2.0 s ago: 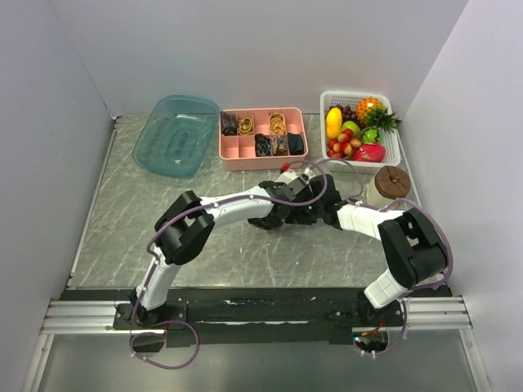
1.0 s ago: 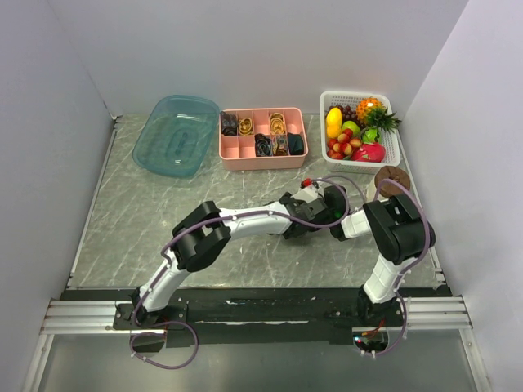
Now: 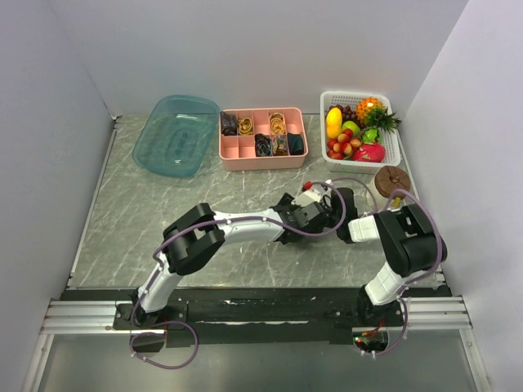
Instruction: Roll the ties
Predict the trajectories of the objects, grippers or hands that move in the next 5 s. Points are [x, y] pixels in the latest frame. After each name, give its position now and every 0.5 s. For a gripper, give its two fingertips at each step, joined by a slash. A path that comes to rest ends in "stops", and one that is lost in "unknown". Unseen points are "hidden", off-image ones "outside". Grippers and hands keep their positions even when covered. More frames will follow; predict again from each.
robot's left gripper: [275, 214]/[288, 222] [277, 216]/[291, 224] [266, 214]/[285, 225] [267, 221]/[284, 231] [274, 224]/[287, 231] [273, 217]/[287, 223] [275, 212]/[294, 219] [273, 200]/[295, 207] [263, 242]/[263, 242] [274, 248]/[274, 248] [278, 237]/[278, 237]
robot's right gripper: [289, 223]/[289, 223] [288, 220]/[288, 220] [279, 219]/[279, 219] [275, 224]/[275, 224] [274, 224]/[274, 224] [278, 225]/[278, 225] [289, 221]/[289, 221] [288, 203]/[288, 203] [280, 189]/[280, 189] [277, 196]/[277, 196] [275, 199]/[275, 199]

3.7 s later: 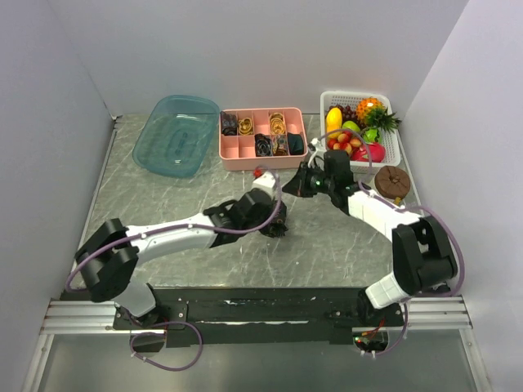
robot's left gripper: [270, 215]/[271, 215] [269, 247]/[269, 247] [273, 243]/[273, 243] [279, 235]/[279, 235] [279, 232]/[279, 232] [271, 234]/[271, 234] [264, 236]/[264, 236] [269, 232]/[269, 232] [272, 230]/[272, 230] [271, 230]/[271, 230] [255, 223]/[266, 228]
robot's right gripper: [283, 189]/[283, 189] [279, 194]/[279, 194] [275, 198]/[275, 198] [273, 201]/[273, 201] [275, 208]/[275, 208] [275, 205]/[275, 205] [275, 197]/[275, 197] [281, 202]/[281, 202] [278, 213]/[278, 213] [284, 212]/[284, 212] [293, 194]/[293, 194]

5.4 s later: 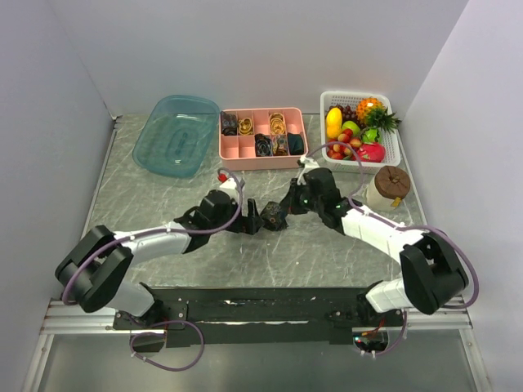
robot's left gripper: [241, 218]/[263, 222] [247, 223]/[264, 218] [255, 227]/[268, 218] [256, 228]/[267, 218] [256, 227]/[267, 216] [252, 226]/[265, 214] [253, 224]/[265, 213] [245, 208]/[261, 202] [256, 210]/[267, 209] [261, 222]/[269, 219] [267, 222]/[273, 219]
robot's right gripper: [281, 203]/[281, 203] [274, 205]/[274, 205] [275, 210]/[275, 210] [272, 209]/[272, 209] [267, 213]/[267, 213] [273, 209]/[278, 208] [277, 215]/[293, 217] [280, 217]/[298, 222] [277, 229]/[292, 238] [272, 224]/[282, 234] [273, 223]/[281, 231]

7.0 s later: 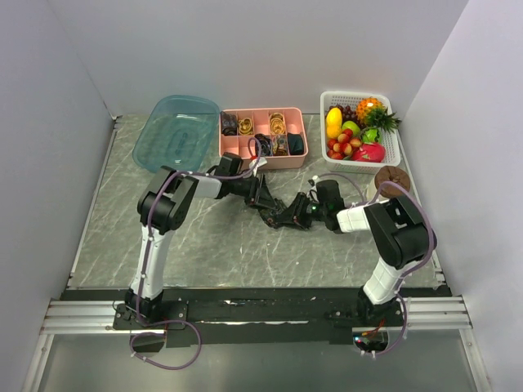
dark patterned rolled tie: [276, 215] [277, 215] [282, 219] [282, 219] [283, 219] [282, 222] [281, 225] [283, 222] [282, 219] [280, 210] [279, 174]
robot's left gripper: [273, 212]/[278, 210] [276, 212]/[281, 210] [281, 215]/[284, 214] [282, 215]/[285, 214] [282, 216]/[285, 214] [282, 218]/[285, 216] [279, 223]/[281, 222] [282, 216]/[283, 216] [281, 214]/[282, 213] [274, 203]/[281, 203] [233, 139]/[251, 137]
robot's right gripper: [277, 219]/[280, 222] [274, 217]/[282, 223] [282, 207]/[299, 214] [282, 207]/[289, 209] [282, 207]/[296, 213] [288, 213]/[304, 220] [283, 213]/[295, 218] [278, 219]/[288, 222] [278, 219]/[280, 219] [278, 211]/[281, 211] [278, 172]/[283, 172]

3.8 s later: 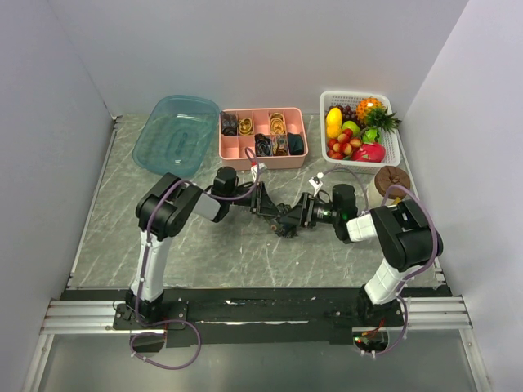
dark patterned rolled tie: [284, 222] [281, 214] [280, 192] [273, 135] [247, 126] [243, 142] [248, 146] stops
robot's left gripper: [282, 215]/[283, 215] [279, 210]/[281, 210] [253, 157]/[268, 156] [225, 155]/[244, 151] [206, 161]/[228, 154] [197, 156]/[220, 149] [197, 158]/[220, 151] [197, 159]/[220, 152] [198, 162]/[221, 156] stops
robot's right gripper: [278, 220]/[284, 221] [278, 216]/[280, 217] [279, 199]/[283, 199] [272, 127]/[277, 127] [248, 125]/[254, 126] [240, 145]/[247, 146] [247, 145]/[253, 146] [250, 141]/[257, 143] [245, 148]/[252, 149] [239, 151]/[254, 152] [232, 150]/[256, 152]

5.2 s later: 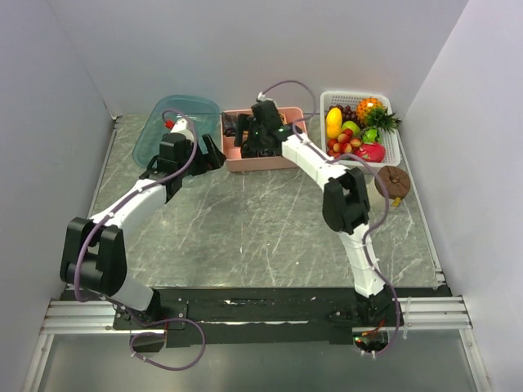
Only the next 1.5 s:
robot's left gripper: [203, 163]/[225, 157] [242, 140]/[242, 140] [260, 152]/[260, 152] [243, 126]/[258, 125]
robot's right gripper: [236, 143]/[260, 146] [272, 133]/[295, 141] [280, 154]/[303, 161] [292, 142]/[317, 149]

